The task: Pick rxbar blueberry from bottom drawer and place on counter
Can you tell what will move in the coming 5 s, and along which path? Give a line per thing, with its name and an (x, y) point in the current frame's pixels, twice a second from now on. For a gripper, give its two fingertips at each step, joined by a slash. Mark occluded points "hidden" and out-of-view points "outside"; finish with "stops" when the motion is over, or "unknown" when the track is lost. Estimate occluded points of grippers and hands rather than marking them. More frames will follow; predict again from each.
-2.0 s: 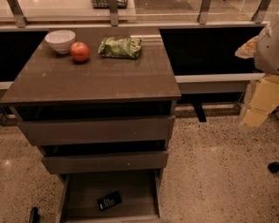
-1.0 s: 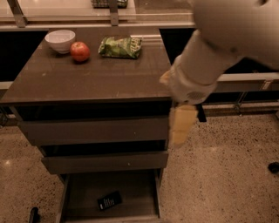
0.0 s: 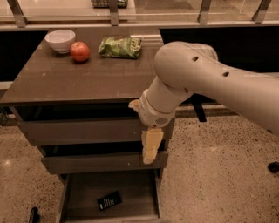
robot gripper: (129, 105)/(147, 163) (117, 138)/(135, 193) (117, 144)/(131, 198) (117, 147)/(127, 199) (119, 159)/(124, 206) (113, 160)/(120, 206) (107, 162)/(116, 206) (105, 169)/(114, 211) (105, 175)/(116, 215) (107, 180)/(117, 221) (109, 184)/(117, 221)

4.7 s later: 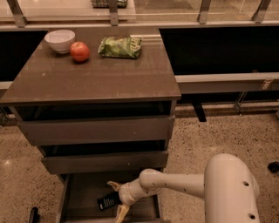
robot gripper: (108, 183)/(117, 221) (109, 185)/(116, 221) (112, 185)/(115, 221) (113, 184)/(114, 220) (112, 185)/(111, 217) (112, 185)/(111, 216) (112, 186)/(110, 215) (111, 187)/(110, 213) (111, 189)/(110, 208) (110, 192)/(109, 206) (109, 193)/(109, 205)

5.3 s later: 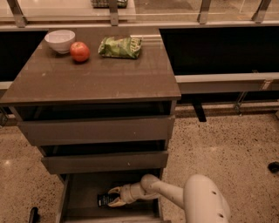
dark blue rxbar snack bar: (109, 199) (106, 192) (103, 187) (103, 188) (105, 183) (105, 181) (98, 187) (91, 187) (92, 190) (105, 167) (113, 139)
robot gripper: (108, 193)/(108, 205) (106, 185)/(107, 198) (102, 180)/(105, 194) (102, 180)/(105, 194) (105, 175)/(108, 190) (106, 172)/(109, 188) (98, 178)/(101, 196) (90, 177)/(96, 197) (91, 180)/(98, 200) (104, 156)/(111, 176) (112, 129)/(120, 148)

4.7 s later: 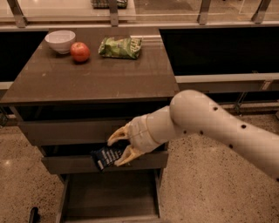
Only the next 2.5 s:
dark blue rxbar snack bar: (109, 155) (115, 132) (122, 101) (130, 70) (136, 54) (137, 59)
robot gripper: (109, 144)/(116, 164) (114, 121)/(122, 139) (121, 91)/(128, 108) (130, 59)/(133, 77) (138, 44)/(135, 60) (138, 50)/(135, 63)

